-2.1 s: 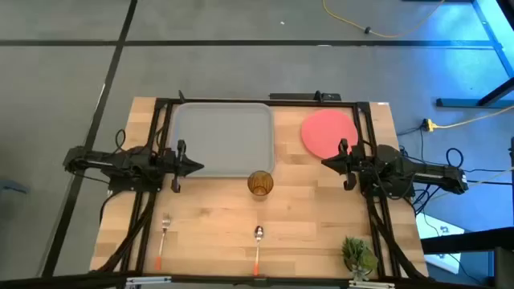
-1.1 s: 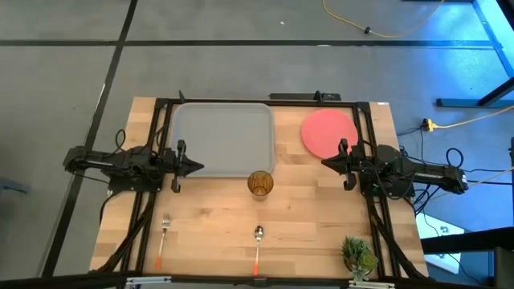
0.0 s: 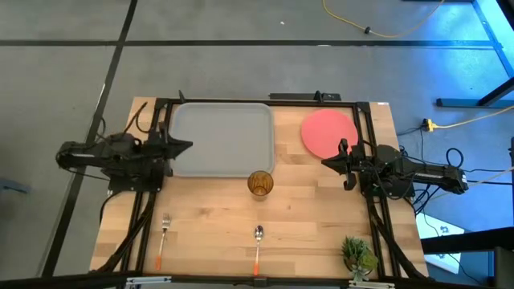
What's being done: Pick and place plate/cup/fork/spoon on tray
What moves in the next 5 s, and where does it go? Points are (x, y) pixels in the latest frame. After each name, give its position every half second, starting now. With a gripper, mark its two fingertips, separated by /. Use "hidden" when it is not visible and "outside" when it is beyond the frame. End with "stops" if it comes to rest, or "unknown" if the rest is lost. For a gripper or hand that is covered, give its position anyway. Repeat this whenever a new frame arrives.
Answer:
robot's left gripper: (193, 143)/(193, 143) (186, 157)/(186, 157) (172, 180)/(172, 180) (162, 190)/(163, 191) (160, 213)/(163, 214) (162, 223)/(164, 224) (163, 238)/(166, 239) (164, 233)/(166, 235) (163, 227)/(164, 229) (160, 211)/(160, 214) (167, 208)/(166, 211)

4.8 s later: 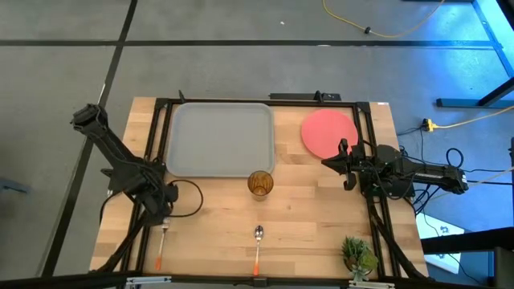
fork with orange handle: (162, 242) (162, 242) (162, 242) (162, 242) (162, 242) (162, 242) (165, 243) (165, 246) (167, 244) (172, 223) (182, 196)
robot's left gripper: (163, 204)/(163, 207) (165, 211)/(165, 214) (167, 212)/(166, 214) (167, 212)/(166, 214) (168, 211)/(167, 214) (167, 214)/(167, 216) (166, 215)/(165, 217) (164, 217)/(164, 218) (164, 216)/(164, 216) (166, 201)/(166, 201) (179, 173)/(179, 173)

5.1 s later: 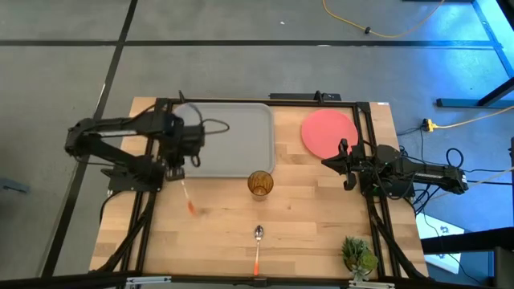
fork with orange handle: (185, 190) (199, 156) (192, 153) (185, 150) stops
robot's left gripper: (180, 165)/(180, 165) (194, 134)/(194, 134) (188, 125)/(188, 125) (185, 129)/(185, 129) (190, 127)/(190, 127) (191, 124)/(191, 124) (190, 128)/(190, 128) (190, 126)/(190, 127) (188, 126)/(188, 127) stops

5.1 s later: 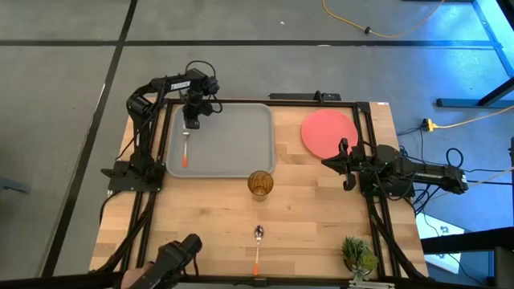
robot's left gripper: (187, 125)/(187, 126) (187, 126)/(187, 127) (188, 125)/(188, 127) (188, 124)/(188, 126) (201, 128)/(202, 129) (197, 148)/(197, 148) (194, 159)/(194, 159) (185, 164)/(185, 164) (202, 148)/(202, 148) (202, 136)/(202, 136) (203, 151)/(203, 151)
robot's right gripper: (322, 162)/(322, 161) (322, 162)/(322, 161) (322, 162)/(322, 161) (322, 162)/(322, 161) (322, 162)/(322, 161) (322, 161)/(322, 161) (322, 161)/(322, 161) (322, 161)/(322, 161) (327, 156)/(327, 155) (333, 149)/(333, 148) (314, 163)/(314, 162)

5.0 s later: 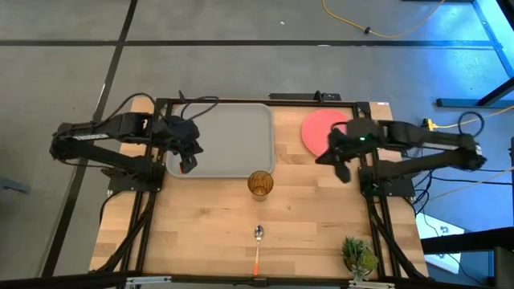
amber cup: (260, 185) (260, 185) (260, 185) (260, 185) (260, 185) (260, 185) (260, 185) (260, 185) (260, 185) (263, 182) (265, 153)
robot's right gripper: (314, 163)/(314, 162) (280, 155)/(280, 155) (274, 162)/(275, 162) (276, 167)/(276, 166) (283, 149)/(283, 146) (267, 163)/(269, 160) (263, 171)/(264, 169) (263, 171)/(264, 169) (262, 175)/(263, 173) (264, 176)/(264, 175) (268, 139)/(268, 138)

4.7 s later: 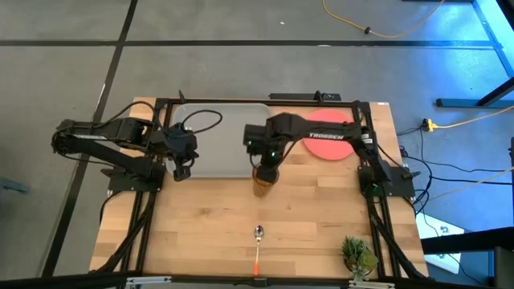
amber cup: (264, 179) (265, 136) (266, 128) (267, 119) (266, 116) stops
robot's left gripper: (198, 157)/(198, 157) (199, 157)/(199, 157) (199, 150)/(199, 150) (202, 142)/(202, 142) (202, 141)/(202, 141) (201, 141)/(201, 141) (201, 141)/(201, 141) (201, 141)/(201, 141) (201, 150)/(201, 150) (201, 156)/(201, 156) (204, 164)/(204, 164)
robot's right gripper: (266, 167)/(266, 166) (270, 127)/(271, 126) (274, 110)/(274, 110) (272, 108)/(272, 108) (271, 106)/(272, 104) (269, 103)/(270, 101) (269, 102)/(270, 99) (271, 93)/(272, 90) (283, 99)/(284, 96) (295, 155)/(295, 152) (289, 197)/(288, 194)

